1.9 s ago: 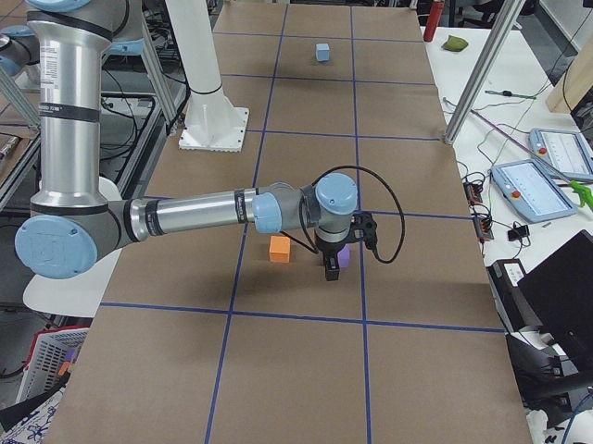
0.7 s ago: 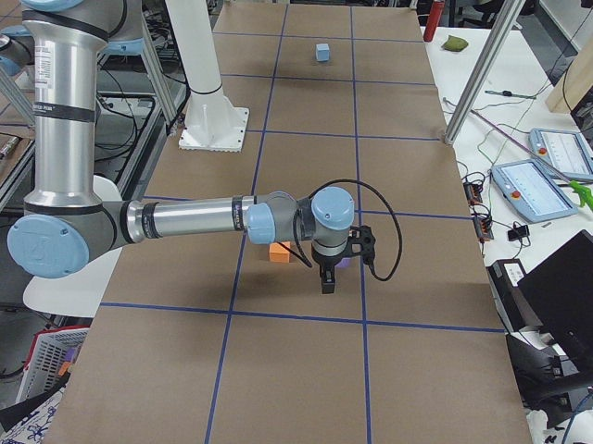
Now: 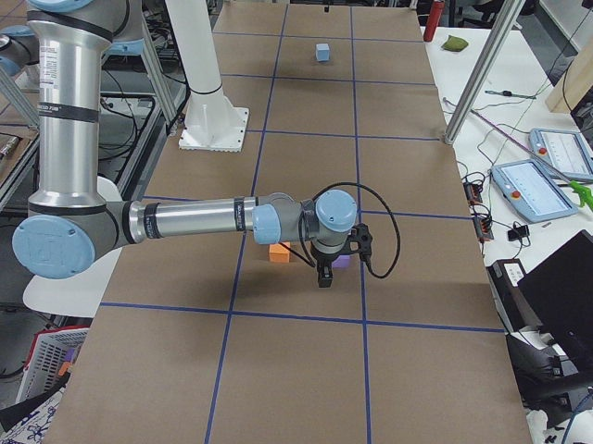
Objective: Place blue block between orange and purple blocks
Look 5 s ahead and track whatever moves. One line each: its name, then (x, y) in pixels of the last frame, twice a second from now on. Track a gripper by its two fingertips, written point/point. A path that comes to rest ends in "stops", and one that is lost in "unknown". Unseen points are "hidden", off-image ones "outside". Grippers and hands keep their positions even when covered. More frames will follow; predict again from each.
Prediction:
light blue block: (322, 53) (322, 53) (322, 53) (322, 53) (324, 53) (328, 66) (326, 105) (321, 141) (315, 160) (312, 164) (309, 167)
robot's left gripper: (328, 4)/(324, 11) (325, 23)/(322, 30) (320, 37)/(321, 45) (318, 44)/(319, 54) (320, 50)/(321, 56) (326, 59)/(328, 64) (321, 101)/(323, 106) (321, 143)/(322, 150) (310, 160)/(310, 169) (313, 149)/(314, 163) (328, 107)/(332, 118)
robot's right gripper: (319, 250)/(322, 280) (319, 250)/(322, 280) (320, 249)/(323, 279) (321, 249)/(323, 279) (321, 248)/(325, 278) (322, 246)/(327, 276) (321, 245)/(327, 274) (321, 241)/(328, 269) (322, 235)/(331, 263) (329, 209)/(334, 236) (332, 176)/(332, 199)

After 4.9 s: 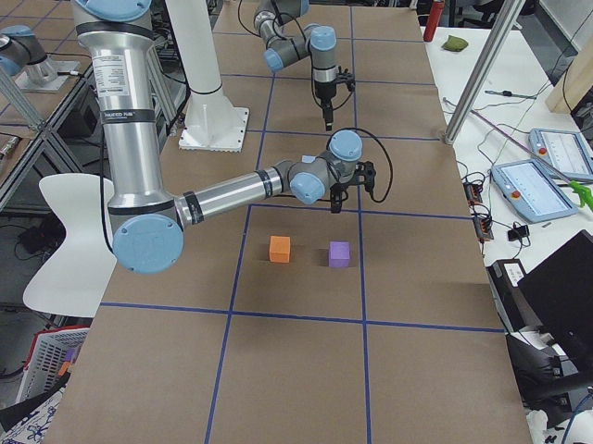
light blue block: (309, 167) (309, 167) (309, 167) (309, 167) (312, 168) (315, 169) (315, 188) (307, 219) (303, 241) (305, 248) (307, 250)
robot's left gripper: (325, 120)/(327, 132) (333, 88)/(336, 98) stops
robot's right gripper: (333, 185)/(333, 209) (325, 157)/(323, 178) (311, 150)/(309, 170) (308, 155)/(306, 174) (310, 158)/(308, 175) (313, 163)/(313, 175) (316, 185)/(315, 199) (305, 221)/(304, 235) (307, 235)/(305, 249) (307, 244)/(306, 259) (309, 247)/(308, 262)

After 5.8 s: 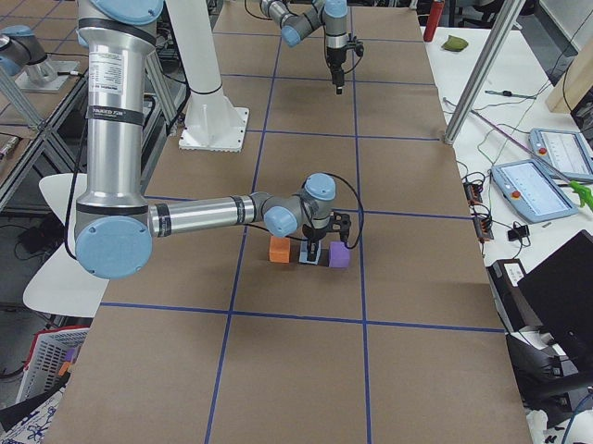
robot's left gripper: (334, 85)/(337, 94) (334, 85)/(337, 94) (333, 85)/(337, 94) (333, 85)/(337, 94) (327, 72)/(330, 81) (322, 43)/(321, 54) (328, 10)/(324, 19) outside stops
robot's right gripper: (312, 246)/(311, 260) (313, 246)/(312, 260) (314, 240)/(313, 262) (313, 232)/(312, 256) (323, 229)/(319, 256) (332, 244)/(330, 274) (344, 242)/(346, 273) (344, 237)/(346, 268) (335, 246)/(339, 276) (328, 255)/(331, 285) (328, 257)/(330, 288)

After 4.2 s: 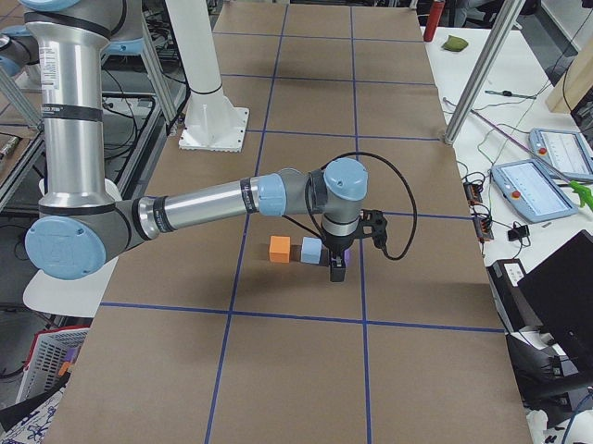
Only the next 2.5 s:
robot's right gripper: (332, 249)/(335, 279) (328, 256)/(330, 287) stops

